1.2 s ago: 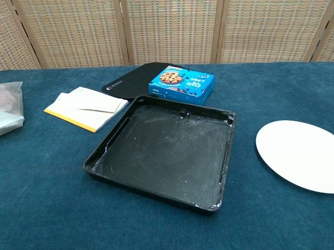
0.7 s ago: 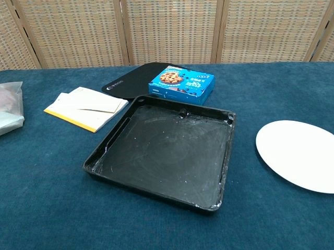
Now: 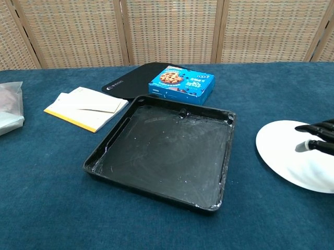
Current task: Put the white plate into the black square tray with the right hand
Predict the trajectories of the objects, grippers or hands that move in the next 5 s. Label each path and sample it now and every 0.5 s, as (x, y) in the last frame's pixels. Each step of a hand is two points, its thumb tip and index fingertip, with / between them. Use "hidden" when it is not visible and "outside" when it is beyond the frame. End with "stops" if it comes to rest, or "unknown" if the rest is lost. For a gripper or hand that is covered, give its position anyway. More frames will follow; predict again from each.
white plate: (307, 157) (307, 157) (302, 145) (297, 127) (295, 105) (283, 80) (199, 69) (151, 99) (150, 123) (159, 135) (162, 143)
right robot hand: (333, 199)/(297, 149) (327, 197)/(288, 149) (314, 173)/(287, 144) (308, 144)/(294, 130) (308, 112)/(305, 108) (305, 73)/(300, 68) (218, 59)/(212, 52) (165, 87)/(159, 81) (178, 116)/(141, 88) (241, 117)/(185, 70) (319, 101)/(264, 47)

